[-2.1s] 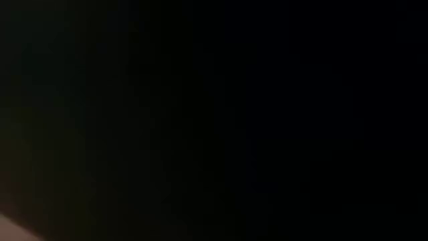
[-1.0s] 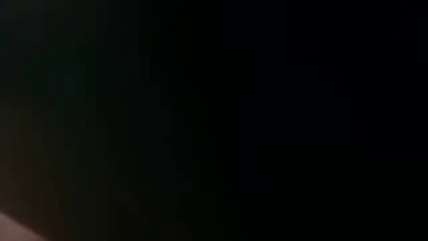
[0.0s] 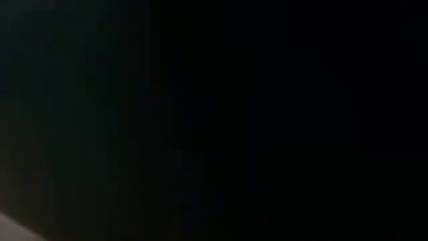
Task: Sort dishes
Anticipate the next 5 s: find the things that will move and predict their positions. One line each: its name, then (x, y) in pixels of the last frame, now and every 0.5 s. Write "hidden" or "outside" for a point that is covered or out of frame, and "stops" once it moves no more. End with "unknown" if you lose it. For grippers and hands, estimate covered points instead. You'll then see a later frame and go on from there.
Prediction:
teal bowl: (267, 120) (267, 120) (267, 120) (267, 120) (267, 120) (270, 122) (272, 123) (274, 124) (283, 130) (288, 134) (288, 134)
teal bowl: hidden hidden hidden hidden hidden hidden hidden (201, 13) (234, 41) (254, 57) (254, 57)

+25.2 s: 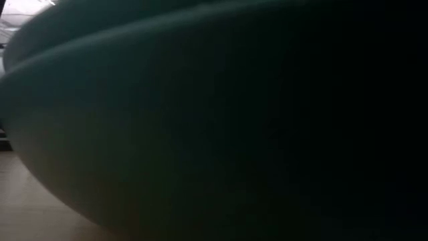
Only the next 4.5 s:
teal bowl: (288, 134) (293, 145) (297, 152) (286, 139) (277, 127) (276, 126) (276, 126) (285, 128) (299, 131) (307, 134)
teal bowl: (254, 57) (275, 89) (289, 109) (261, 71) (236, 39) (234, 37) (234, 37) (250, 41) (270, 47) (282, 34)

